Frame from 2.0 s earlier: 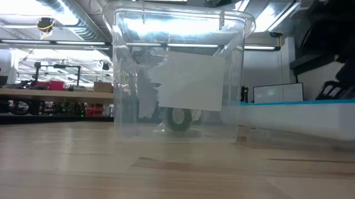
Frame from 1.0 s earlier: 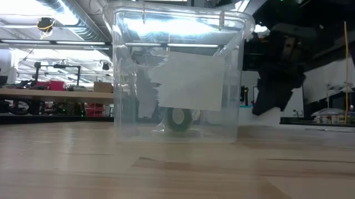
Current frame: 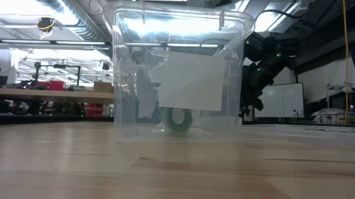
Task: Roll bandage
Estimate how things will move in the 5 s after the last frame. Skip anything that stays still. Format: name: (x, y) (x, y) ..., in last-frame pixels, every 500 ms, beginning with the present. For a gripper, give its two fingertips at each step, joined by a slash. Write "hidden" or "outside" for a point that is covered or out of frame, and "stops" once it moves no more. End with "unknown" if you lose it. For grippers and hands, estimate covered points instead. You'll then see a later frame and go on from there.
clear plastic bin: (179, 72) (179, 72) (179, 72) (179, 72) (177, 71) (174, 69) (157, 74) (141, 82) (138, 84) stops
green bandage roll in plastic bag: (179, 118) (179, 118) (179, 118) (179, 118) (176, 117) (171, 115) (151, 113) (134, 113) (129, 116) (127, 118) (127, 118)
robot's left gripper: outside outside outside (239, 3)/(241, 1) (267, 28)/(273, 27) (269, 33)/(274, 32) (234, 67)/(238, 71) (227, 52)/(230, 56) (210, 7)/(215, 9) outside outside
robot's right gripper: (226, 110)/(226, 111) (216, 62)/(216, 62) (268, 24)/(268, 24) (297, 22)/(298, 31) (331, 62)/(336, 68) (305, 87)/(311, 92) (304, 85)/(310, 92) (304, 85)/(309, 92) (305, 84)/(310, 91) (293, 81)/(296, 89) (258, 69)/(257, 75)

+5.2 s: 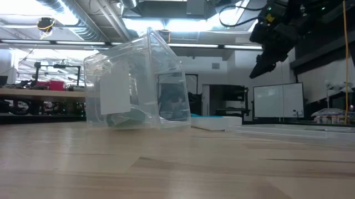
clear plastic bin: (136, 85) (136, 85) (136, 85) (136, 85) (139, 87) (139, 88) (136, 85) (124, 75) (107, 62) (103, 54) (94, 41)
green bandage roll in plastic bag: (127, 118) (127, 118) (127, 118) (127, 118) (128, 118) (129, 118) (126, 116) (116, 109) (102, 99) (102, 94) (99, 81)
robot's left gripper: outside (154, 36)/(163, 30) (153, 50)/(162, 45) (139, 46)/(149, 40) (151, 54)/(161, 50) (148, 59)/(158, 56) (155, 52)/(157, 52) (164, 32)/(165, 32) (163, 15)/(163, 15) outside outside
robot's right gripper: (253, 71)/(251, 76) (247, 89)/(245, 94) (248, 97)/(246, 102) (243, 95)/(241, 100) (242, 95)/(240, 100) (242, 95)/(240, 100) (242, 95)/(240, 100) (242, 95)/(240, 100) (243, 95)/(241, 100) (236, 87)/(231, 95) (208, 88)/(203, 99)

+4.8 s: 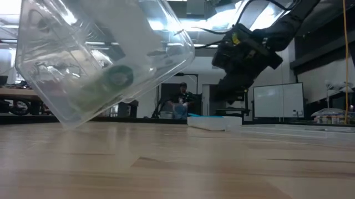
clear plastic bin: (99, 46) (88, 36) (80, 30) (78, 28) (78, 27) (80, 30) (83, 35) (83, 35) (82, 33) (83, 34) (91, 46)
green bandage roll in plastic bag: (104, 86) (93, 75) (84, 66) (76, 67) (75, 67) (74, 76) (71, 92) (76, 92) (76, 82) (79, 82) (87, 91)
robot's right gripper: (219, 89)/(214, 99) (199, 78)/(195, 93) (196, 68)/(193, 86) (186, 62)/(185, 81) (183, 41)/(183, 64) (169, 56)/(172, 80) (164, 53)/(169, 78) (167, 55)/(172, 81) (159, 57)/(160, 63) (158, 62)/(159, 67) (163, 75)/(164, 79)

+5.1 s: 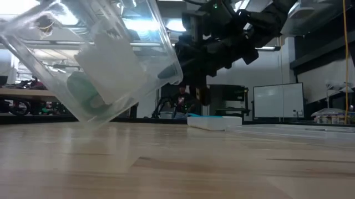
clear plastic bin: (94, 50) (116, 60) (127, 70) (130, 81) (138, 88) (146, 93) stops
green bandage roll in plastic bag: (90, 94) (107, 99) (124, 100) (136, 103) (151, 109) (164, 115) stops
robot's left gripper: outside outside outside outside outside outside outside outside (196, 25)/(210, 17) (233, 58)/(247, 55) (250, 70)/(264, 67)
robot's right gripper: (163, 78)/(164, 82) (168, 90)/(169, 93) (176, 98)/(177, 100) (176, 79)/(177, 80) (182, 77)/(183, 77) (181, 79)/(184, 82) (176, 57)/(178, 60) (206, 33)/(207, 38) outside outside (311, 19)/(309, 20)

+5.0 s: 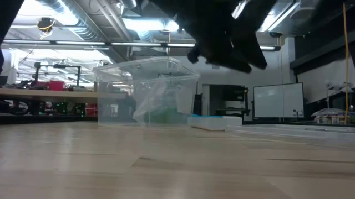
clear plastic lid: (300, 133) (300, 133) (300, 133) (300, 133) (300, 135) (292, 138) (290, 138) (289, 138) (288, 138) (287, 139) (275, 139)
robot's left gripper: (250, 70)/(264, 67) (251, 99)/(263, 98) (243, 108)/(255, 108) (242, 136)/(255, 136) (245, 141)/(261, 142) (228, 141)/(244, 144) (230, 109)/(244, 111) (224, 108)/(236, 109) (212, 116)/(224, 118) (218, 126)/(231, 126) (246, 116)/(262, 112)
robot's right gripper: (311, 19)/(309, 20) (322, 92)/(321, 89) (324, 115)/(324, 114) (321, 118)/(321, 119) (325, 120)/(325, 121) (326, 119)/(326, 122) outside outside outside outside (323, 133)/(324, 129)

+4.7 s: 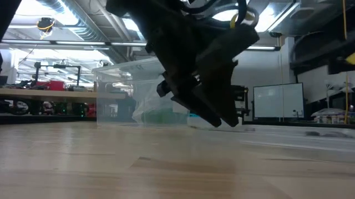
clear plastic lid: (286, 139) (268, 139) (268, 139) (268, 139) (268, 139) (268, 139) (267, 139) (266, 139) (267, 139) (274, 139) (278, 139)
robot's left gripper: (222, 125)/(235, 125) (250, 118)/(266, 115) (248, 116)/(265, 112) (247, 118)/(264, 113) (237, 115)/(254, 110) (179, 114)/(193, 113) (154, 133)/(167, 135) (169, 138)/(184, 137) (175, 136)/(190, 135) (180, 132)/(196, 129) (185, 128)/(200, 124)
robot's right gripper: outside (316, 133)/(315, 129) (331, 138)/(327, 133) (349, 144)/(344, 139) (352, 147)/(345, 144) (340, 150)/(334, 146) (329, 148)/(323, 144) (318, 145)/(314, 142) stops

